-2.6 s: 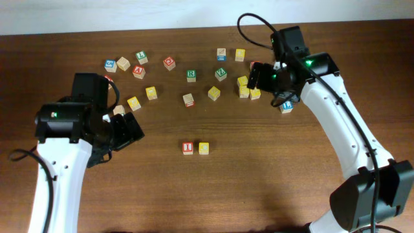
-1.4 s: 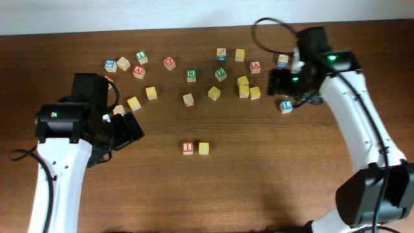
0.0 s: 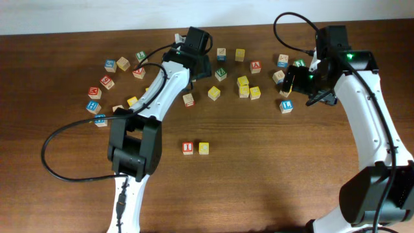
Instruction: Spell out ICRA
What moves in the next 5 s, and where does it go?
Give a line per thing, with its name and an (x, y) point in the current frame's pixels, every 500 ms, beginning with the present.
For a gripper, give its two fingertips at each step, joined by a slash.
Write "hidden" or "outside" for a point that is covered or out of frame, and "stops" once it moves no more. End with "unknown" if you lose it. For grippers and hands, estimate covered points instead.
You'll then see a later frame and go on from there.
green letter R block: (191, 76) hidden hidden hidden (212, 109) (226, 147) (227, 159) (224, 154) (221, 148) stops
robot's left gripper: (177, 71)/(203, 66) (183, 76)/(200, 74) (184, 75)/(192, 74) (184, 69)/(191, 68) (210, 107)/(216, 107) (226, 146)/(231, 147) (219, 149)/(224, 150) (220, 148)/(225, 148) (213, 149)/(225, 148) (211, 127)/(225, 126) (100, 110)/(128, 95)

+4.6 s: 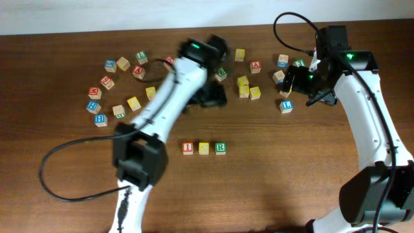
robot's left gripper: (189, 113)/(217, 108) (88, 114)/(116, 98) (85, 115)/(113, 98) stops
robot's right gripper: (284, 87)/(315, 96) (284, 87)/(315, 96) (279, 85)/(308, 95) (245, 68)/(273, 67) (243, 53)/(266, 50) (247, 68)/(263, 66) (245, 67)/(257, 66) (248, 69)/(254, 68) (256, 61)/(266, 59) (253, 65)/(266, 69) (254, 69)/(260, 71)

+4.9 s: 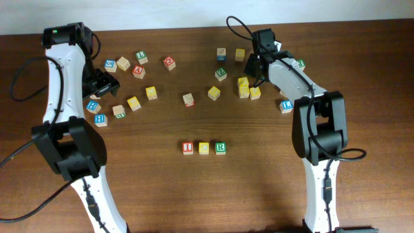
red letter A block: hidden hidden (261, 103) (249, 127) (237, 150) (236, 148) (235, 145) stops
robot's left gripper: (85, 115)/(113, 98) (85, 115)/(113, 98) (85, 115)/(113, 98) (85, 115)/(113, 98) (85, 115)/(113, 98) (85, 115)/(113, 98) (85, 115)/(113, 98) (85, 115)/(113, 98) (132, 117)/(148, 109) (123, 136)/(141, 130) (165, 141)/(165, 141)
robot's right gripper: (253, 68)/(261, 71) (259, 70)/(264, 71) (239, 117)/(244, 117) (226, 144)/(231, 143) (232, 149)/(237, 149) (229, 145)/(239, 144) (214, 150)/(215, 150) (272, 138)/(272, 138) (296, 128)/(310, 130) (271, 124)/(275, 124) (257, 133)/(257, 133)

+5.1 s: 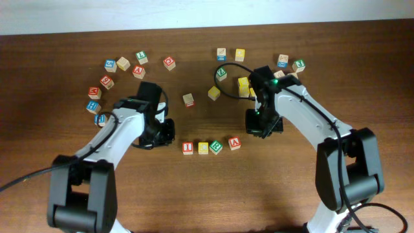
red letter I block: (188, 148) (189, 148) (191, 149) (194, 149) (196, 150) stops
green letter R block: (215, 148) (215, 148) (215, 148) (215, 148) (217, 147) (218, 146) (218, 147) (220, 151) (222, 156) (223, 160) hidden
robot's left gripper: (168, 142)/(168, 142) (181, 148)/(181, 148) (186, 151)/(186, 151) (186, 151)/(186, 151) (187, 153)/(187, 153) (190, 154)/(190, 154) (165, 149)/(168, 148) (151, 150)/(155, 148) stops
robot's right gripper: (255, 135)/(256, 135) (246, 141)/(246, 141) (245, 142)/(245, 142) (244, 143)/(244, 143) (243, 142)/(243, 142) (235, 142)/(235, 142) (234, 131)/(234, 131) (209, 139)/(209, 139) (218, 151)/(218, 151) (212, 170)/(238, 166) (214, 164)/(228, 163)

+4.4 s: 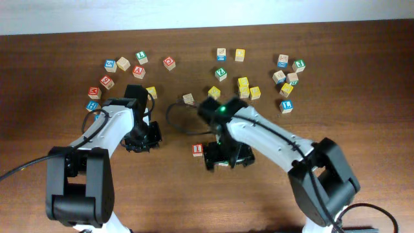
green letter R block: (223, 160) hidden hidden hidden hidden hidden hidden (221, 153) (221, 153) (218, 152) (218, 152)
robot's right gripper: (213, 170)/(241, 166) (215, 165)/(229, 164) (217, 164)/(224, 163) (226, 171)/(231, 164) (222, 164)/(225, 159) (218, 164)/(220, 156) (215, 152)/(217, 144) (224, 139)/(237, 128) (233, 157)/(233, 157) (224, 162)/(224, 162) (217, 161)/(217, 161)

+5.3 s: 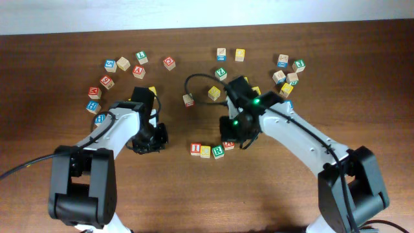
red letter A block: (228, 144) (227, 147) (226, 151) (226, 155) (226, 155) (225, 154) stops
robot's left gripper: (161, 150)/(162, 149) (174, 147)/(174, 147) (174, 147)/(175, 147) (176, 146)/(176, 146) (184, 148)/(184, 148) (187, 151)/(187, 151) (186, 154)/(186, 154) (185, 154)/(185, 154) (167, 145)/(169, 144) (192, 134)/(192, 134) (194, 141)/(194, 141)
robot's right gripper: (224, 138)/(225, 138) (229, 134)/(229, 134) (227, 144)/(227, 144) (240, 155)/(240, 155) (235, 156)/(236, 156) (230, 156)/(230, 156) (228, 154)/(229, 154) (228, 154)/(228, 154) (235, 148)/(236, 148) (248, 134)/(250, 135) (248, 134)/(250, 134)

